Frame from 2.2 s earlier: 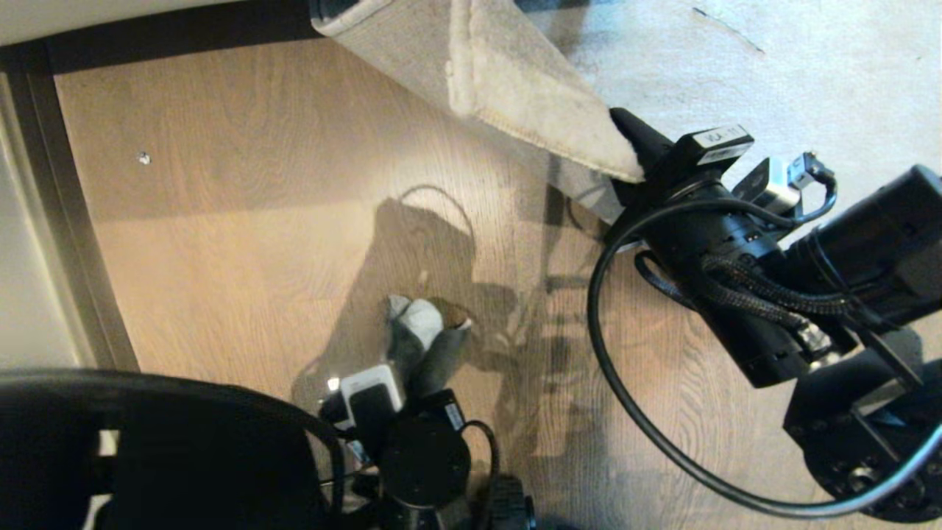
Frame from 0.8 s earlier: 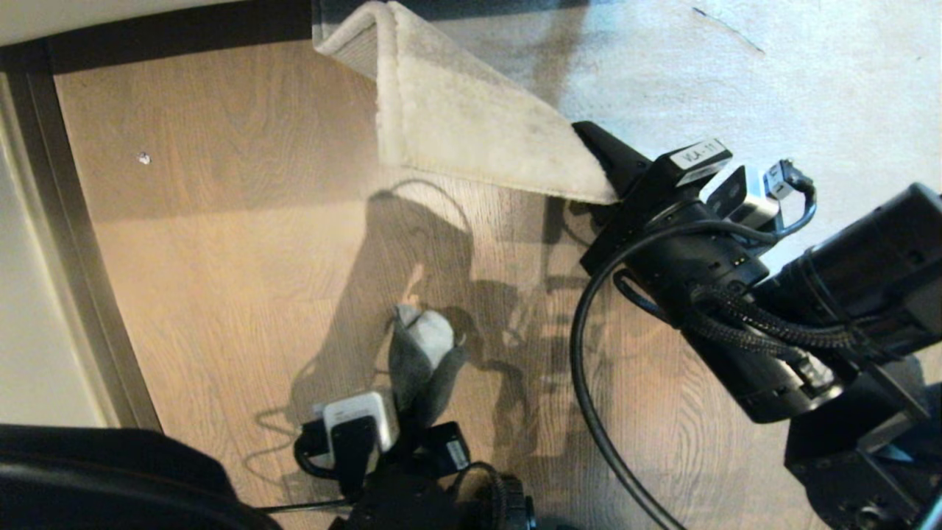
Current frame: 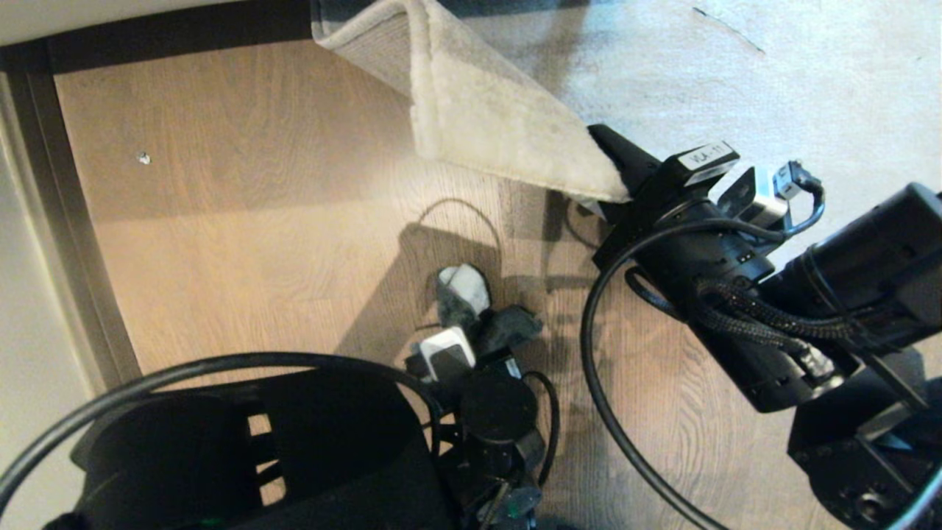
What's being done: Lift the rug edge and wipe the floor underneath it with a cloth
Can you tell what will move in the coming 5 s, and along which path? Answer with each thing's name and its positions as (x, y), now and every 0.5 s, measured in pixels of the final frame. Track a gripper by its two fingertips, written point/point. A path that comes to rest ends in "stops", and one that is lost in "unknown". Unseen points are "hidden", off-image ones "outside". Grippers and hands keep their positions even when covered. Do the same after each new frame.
grey and white cloth: (480, 315) (426, 287) (324, 303) (219, 322) (166, 379) (197, 454) (224, 488) (239, 501) (253, 515) (264, 520) (185, 508)
robot's left gripper: (464, 337)/(466, 336) (390, 300)/(393, 298) (310, 314)/(314, 313) (186, 342)/(191, 341) (108, 391)/(113, 391) (132, 507)/(135, 509) outside outside outside outside outside
robot's right gripper: (597, 121)/(589, 137) (605, 112)/(597, 129) (616, 105)/(606, 122) (617, 100)/(607, 118) (617, 101)/(608, 119) (617, 109)/(607, 127) (618, 107)/(608, 125) (615, 108)/(606, 126) (611, 112)/(602, 130) stops

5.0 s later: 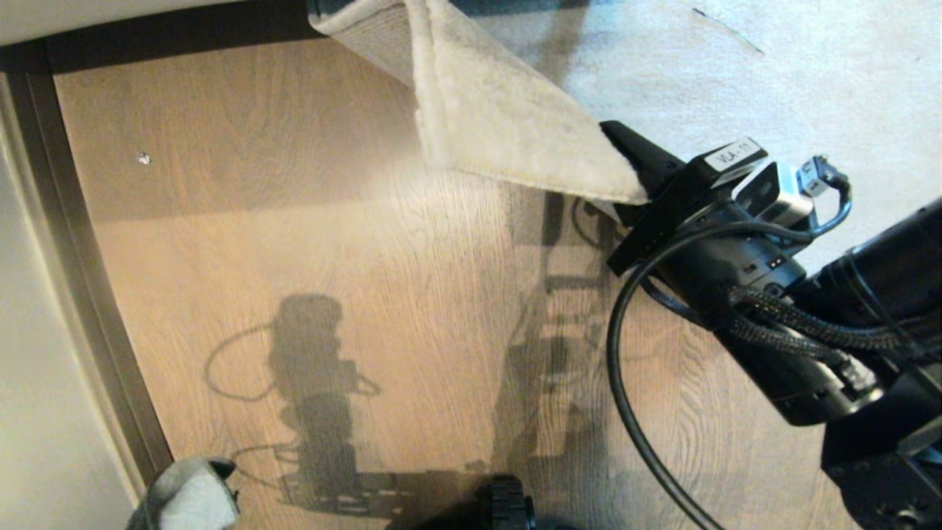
grey and cream rug: (656, 135) (656, 137) (656, 137) (651, 140) (643, 145) (633, 154) stops
grey and white cloth: (185, 508) (139, 490) (107, 481) stops
robot's right gripper: (609, 117)/(600, 134) (611, 125)/(602, 142) (610, 123)/(602, 140) (584, 152)/(578, 167) (539, 181)/(529, 220) (494, 252)/(497, 303) (472, 317)/(489, 364) (484, 339)/(494, 360) (544, 333)/(544, 334) (582, 300)/(582, 301) (562, 276)/(563, 277)

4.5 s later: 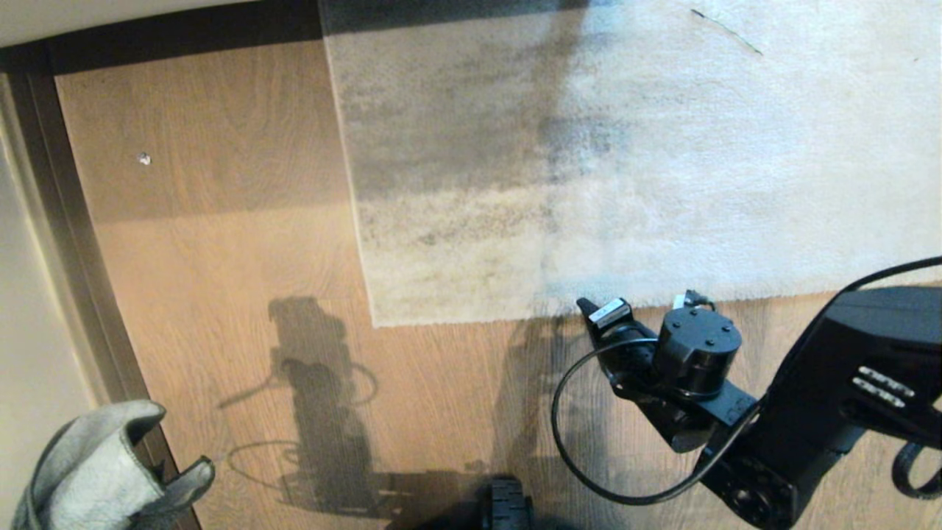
robot's right gripper: (582, 298)/(582, 299) (560, 277)/(560, 278) (537, 288)/(538, 289) (573, 270)/(573, 271) (667, 322)/(668, 323) (885, 309)/(887, 309) outside outside outside outside outside

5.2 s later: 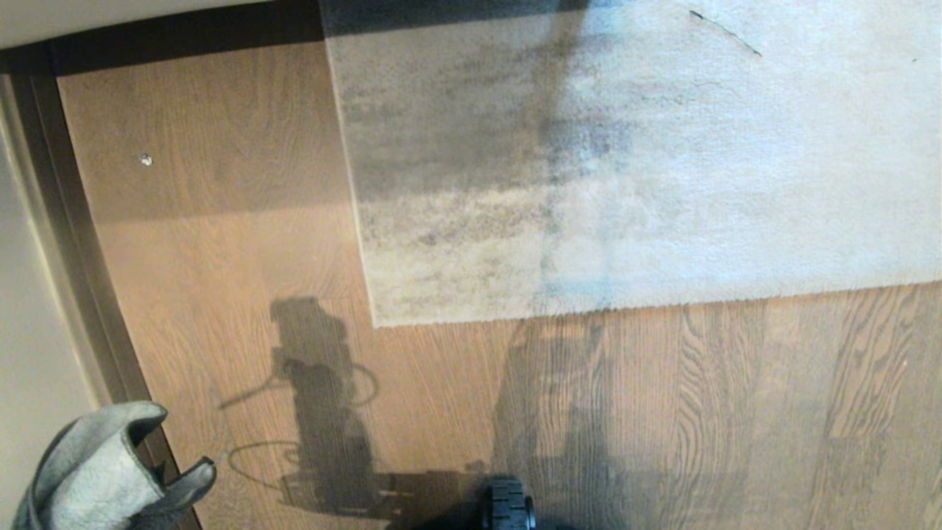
grey and white cloth: (107, 481) (107, 481) (107, 481) (107, 481) (107, 481) (89, 474) (71, 468) (79, 457) (106, 439) (134, 424) (148, 383)
robot's left gripper: outside outside outside outside outside outside outside outside (61, 463)/(66, 463) (107, 439)/(111, 439) (117, 392)/(121, 391)

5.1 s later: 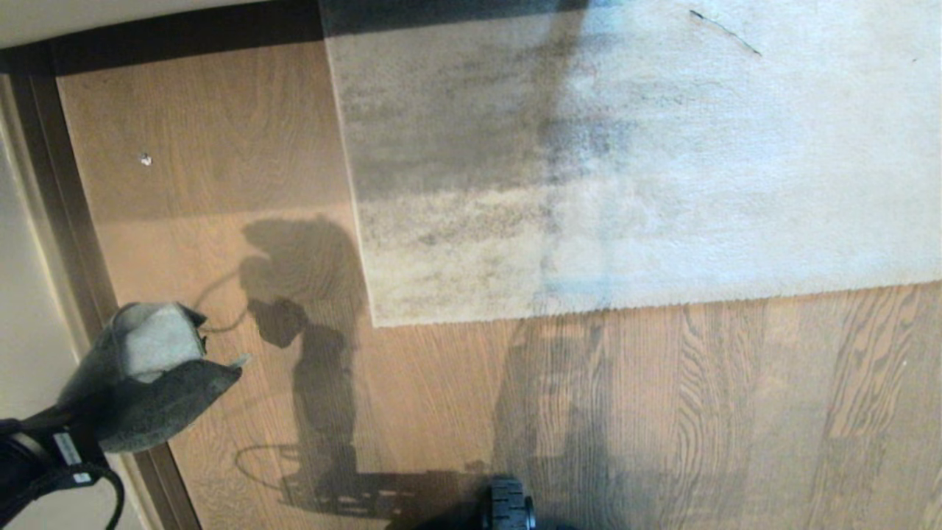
grey and white cloth: (150, 377) (177, 358) (204, 340) (220, 325) (231, 321) (238, 318) stops
robot's left gripper: (117, 387)/(121, 386) (134, 378)/(138, 377) (177, 353)/(181, 352) (198, 335)/(200, 334) (180, 341)/(222, 332) (171, 341)/(233, 326) (167, 342)/(235, 324) (169, 357)/(241, 334) (140, 356)/(218, 332) (145, 351)/(185, 339) (139, 373)/(141, 372)

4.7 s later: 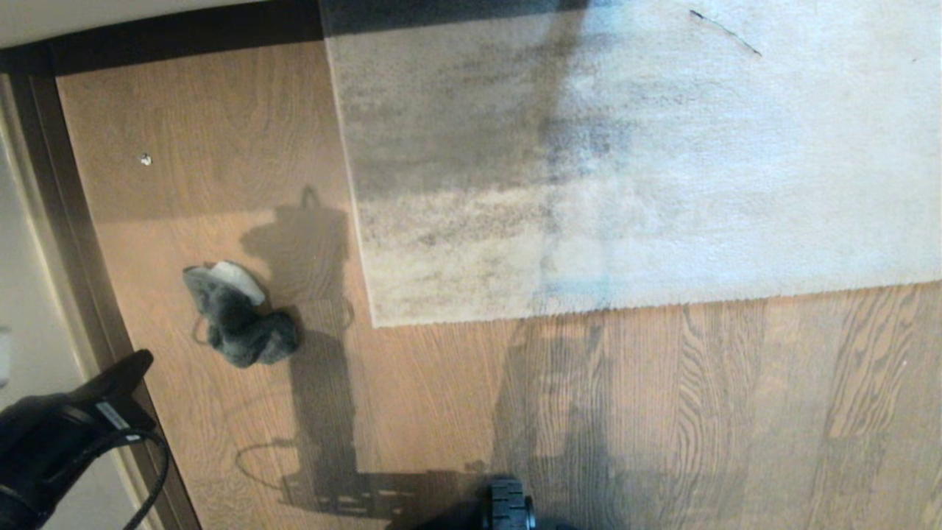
robot's left gripper: (159, 354)/(161, 353) (111, 401)/(113, 400) (93, 517)/(95, 518) outside outside stops

